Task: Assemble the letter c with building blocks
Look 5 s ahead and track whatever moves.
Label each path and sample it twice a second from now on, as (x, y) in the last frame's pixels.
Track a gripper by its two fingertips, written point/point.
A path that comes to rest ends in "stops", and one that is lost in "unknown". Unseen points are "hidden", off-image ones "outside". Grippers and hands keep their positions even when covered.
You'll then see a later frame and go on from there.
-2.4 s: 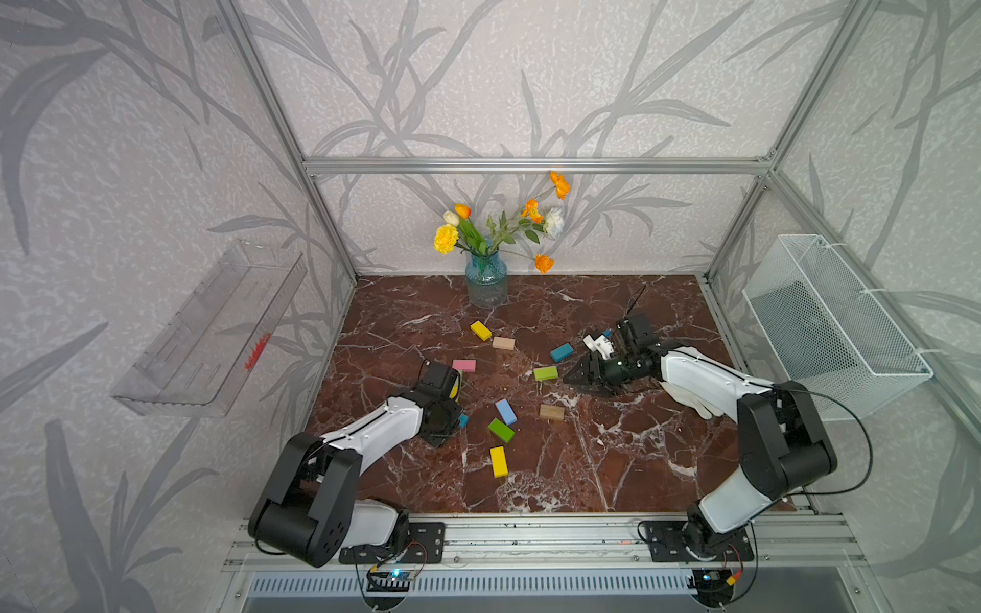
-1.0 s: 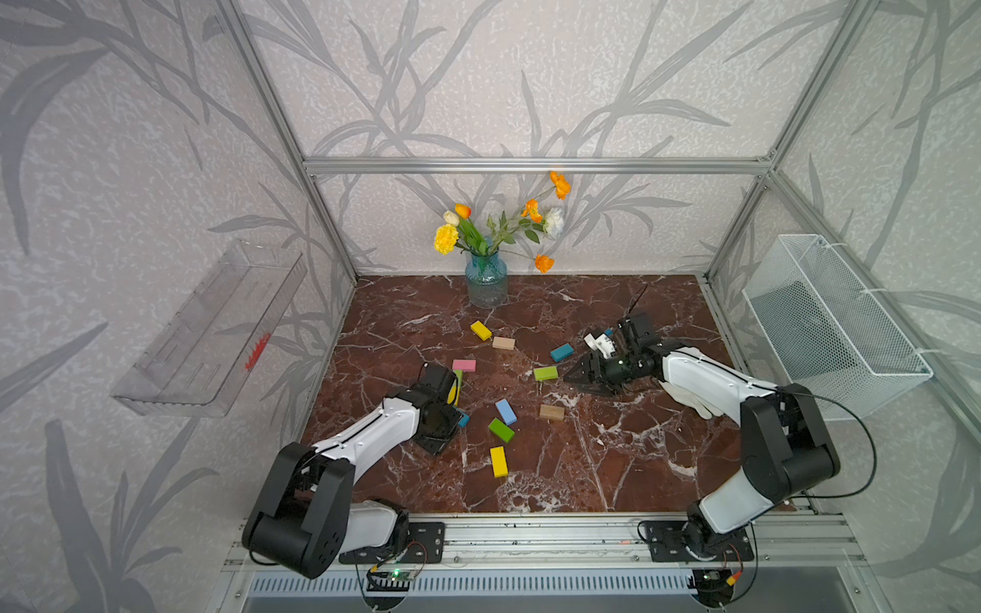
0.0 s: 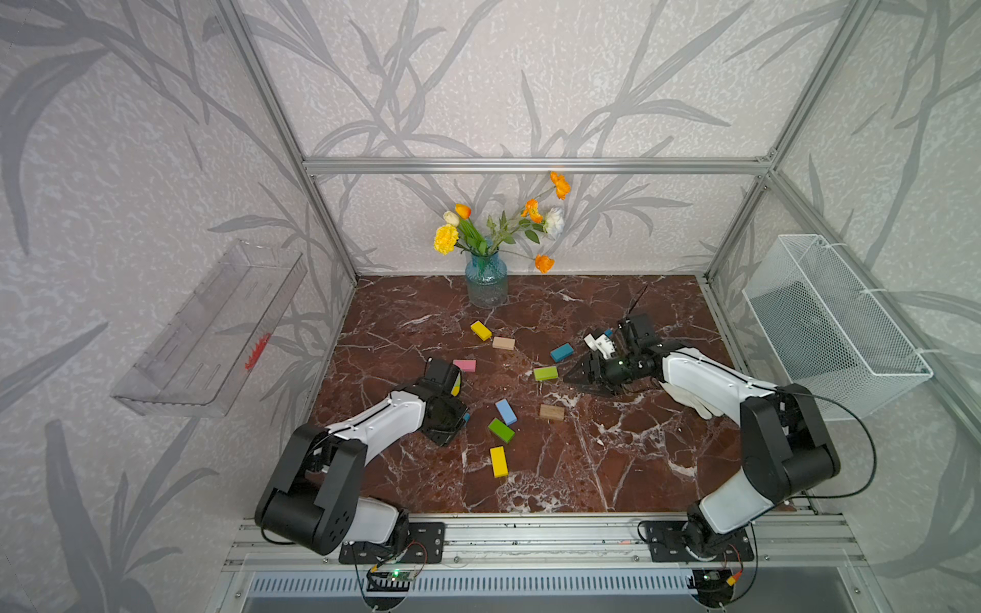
robot's left gripper: (460, 428)/(460, 428) (460, 427)/(460, 427) (460, 426)/(460, 425) (443, 418)/(447, 414) (429, 403)/(436, 399) (426, 404)/(434, 400) (433, 405)/(440, 402) stops
robot's right gripper: (564, 379)/(578, 388) (565, 380)/(578, 389) (565, 381)/(578, 390) (563, 389)/(577, 394) (549, 403)/(565, 400) (526, 406)/(547, 398) (504, 411)/(525, 402) (500, 416)/(517, 409) (498, 418)/(515, 411) (502, 419)/(514, 414) (504, 410)/(513, 403)

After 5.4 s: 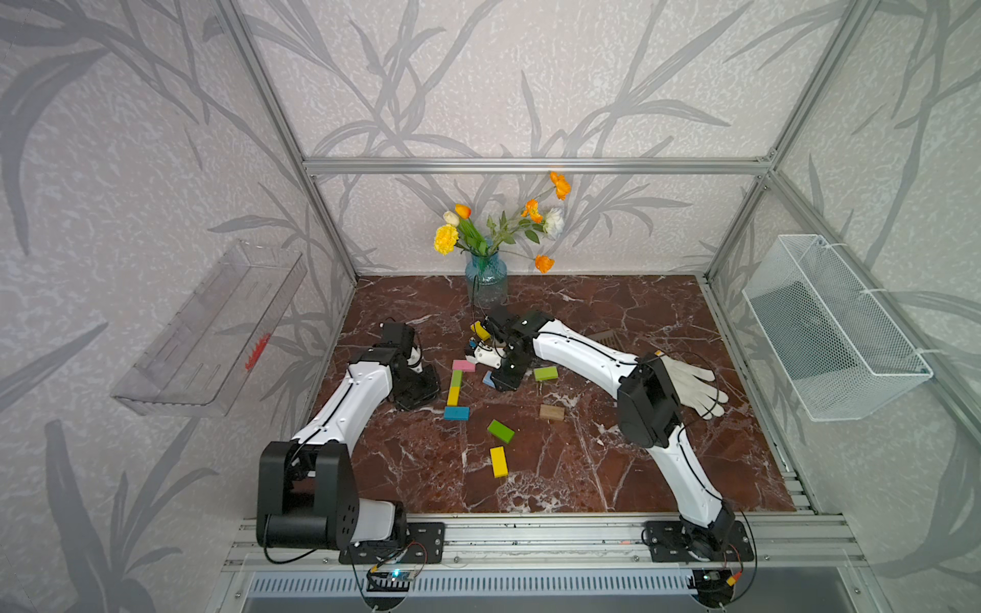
robot's right gripper: (499, 388)/(504, 379) (503, 374)/(505, 365) (499, 372)/(500, 363) (495, 372)/(496, 362) (492, 370)/(493, 360) (492, 373)/(493, 361) (490, 373)/(492, 360) (488, 371)/(489, 362) (487, 373)/(489, 359) (491, 376)/(495, 358) (498, 385)/(507, 366)

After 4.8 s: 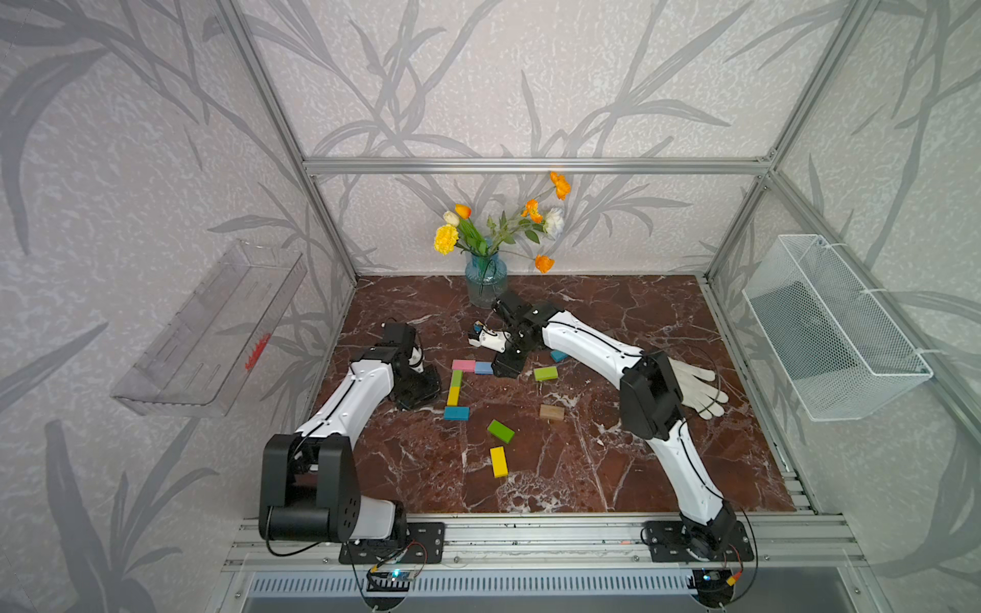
dark green block: (501, 431) (501, 431) (501, 431) (501, 431) (501, 431) (503, 425) (503, 413) (494, 410) (484, 411) stops
robot's left gripper: (435, 400)/(441, 396) (444, 392)/(450, 389) (449, 385)/(455, 382) (443, 397)/(449, 394) (441, 405)/(448, 402) (441, 406)/(448, 402) (439, 417)/(446, 413) (433, 420)/(440, 416) stops
robot's right gripper: (495, 376)/(503, 357) (502, 412)/(514, 395) (498, 431)/(516, 413) (498, 440)/(514, 422) (500, 441)/(513, 426) (502, 433)/(507, 424) (511, 415)/(515, 405) (494, 412)/(495, 402) (488, 416)/(488, 406) stops

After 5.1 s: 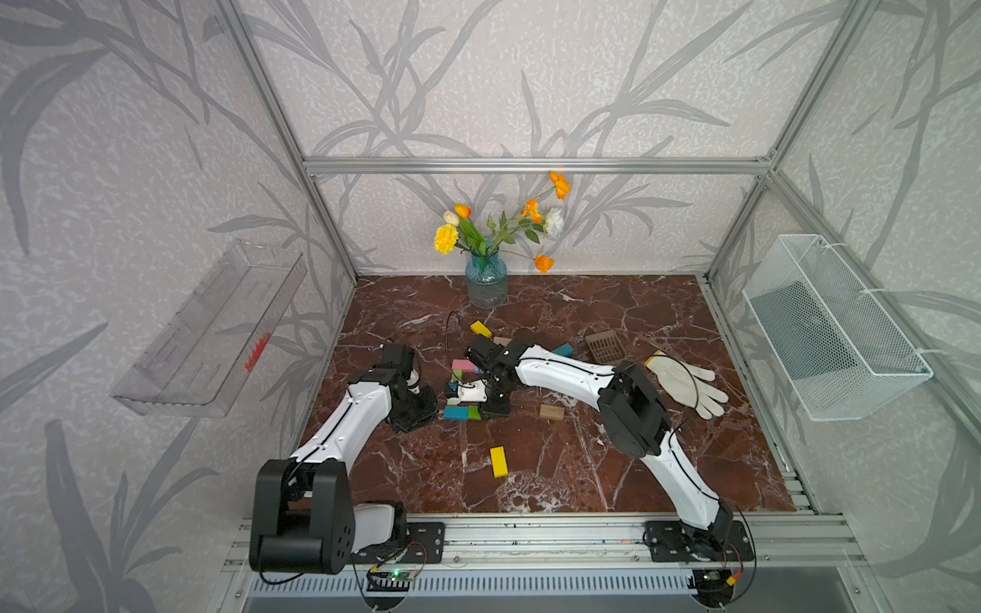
robot's right gripper: (483, 419)/(484, 409) (482, 419)/(482, 409) (485, 419)/(485, 409) (485, 418)/(485, 407) (484, 423)/(486, 403) (491, 420)/(499, 404) (493, 411)/(501, 407) (499, 413)/(500, 413) (501, 419)/(502, 419) stops

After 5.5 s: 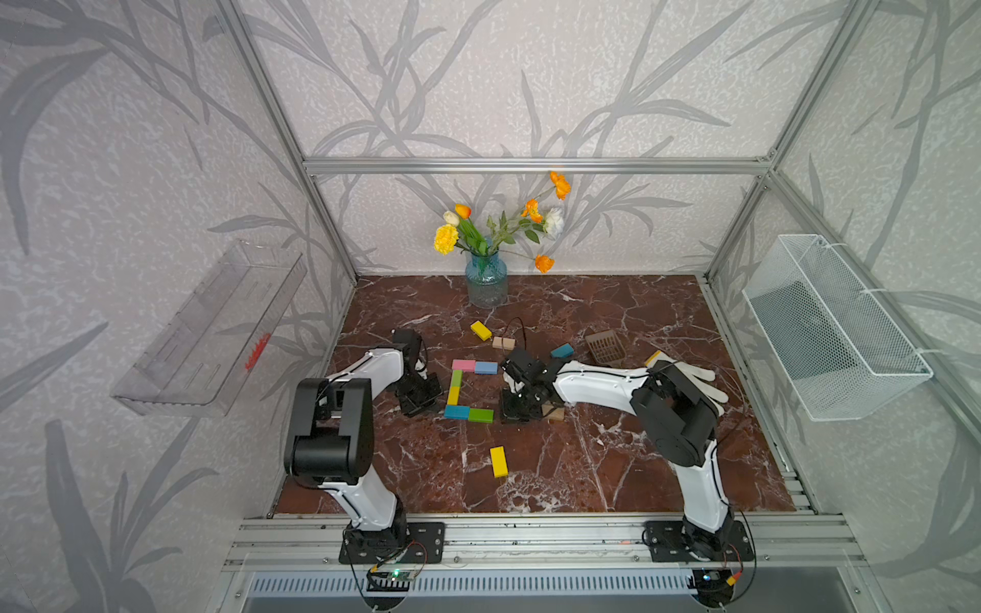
plain wooden block: (552, 412) (552, 412) (552, 412) (552, 412) (552, 412) hidden hidden hidden hidden hidden (583, 423)
robot's left gripper: (439, 410)/(440, 409) (436, 392)/(446, 388) (453, 381)/(469, 377) (463, 377)/(479, 374) (467, 380)/(483, 377) (470, 381)/(484, 378) (492, 387)/(506, 383) (510, 383)/(523, 380) (512, 381)/(525, 378) (505, 385)/(519, 381) (487, 422)/(508, 417)
robot's right gripper: (502, 420)/(504, 420) (534, 391)/(552, 391) (554, 410)/(572, 395) (549, 422)/(561, 401) (551, 426)/(561, 404) (552, 426)/(558, 414) (572, 424)/(582, 419) (583, 424)/(595, 422) (582, 431)/(594, 429) (576, 429)/(599, 428) (587, 415)/(610, 416)

